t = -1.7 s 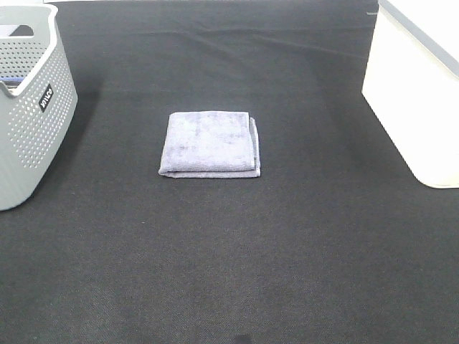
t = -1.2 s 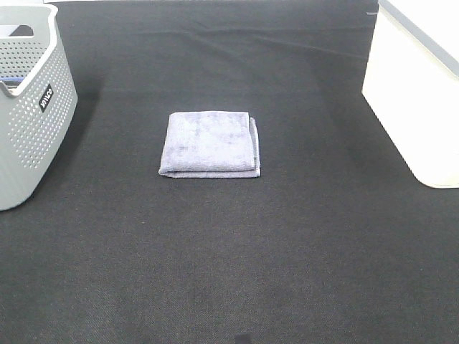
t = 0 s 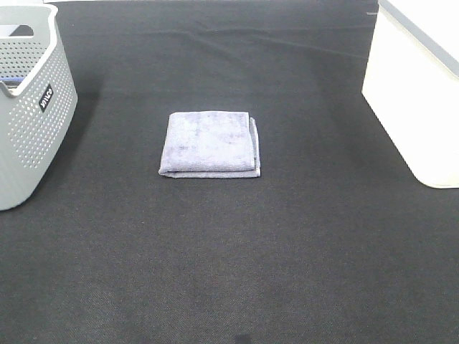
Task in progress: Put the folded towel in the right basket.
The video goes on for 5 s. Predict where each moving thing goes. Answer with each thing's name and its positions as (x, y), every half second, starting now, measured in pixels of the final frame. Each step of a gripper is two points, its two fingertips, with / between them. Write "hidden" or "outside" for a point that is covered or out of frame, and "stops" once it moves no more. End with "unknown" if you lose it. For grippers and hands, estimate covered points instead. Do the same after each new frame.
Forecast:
black robot gripper: outside outside outside outside outside outside outside outside (277, 82)/(316, 87) (262, 101)/(296, 110) (243, 124)/(274, 138)

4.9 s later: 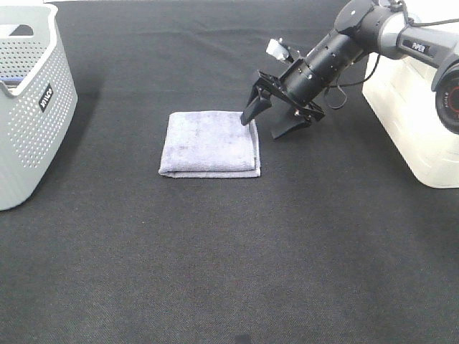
folded lavender towel: (210, 144) (210, 144) (210, 144) (212, 141) (232, 110) (290, 45) (357, 41) (423, 38) hidden hidden hidden
black robot gripper: (244, 123)/(274, 137) (240, 130)/(271, 144) (239, 140)/(256, 146) (239, 141)/(244, 141) (249, 90)/(252, 91) (281, 17)/(284, 18) outside outside outside outside outside

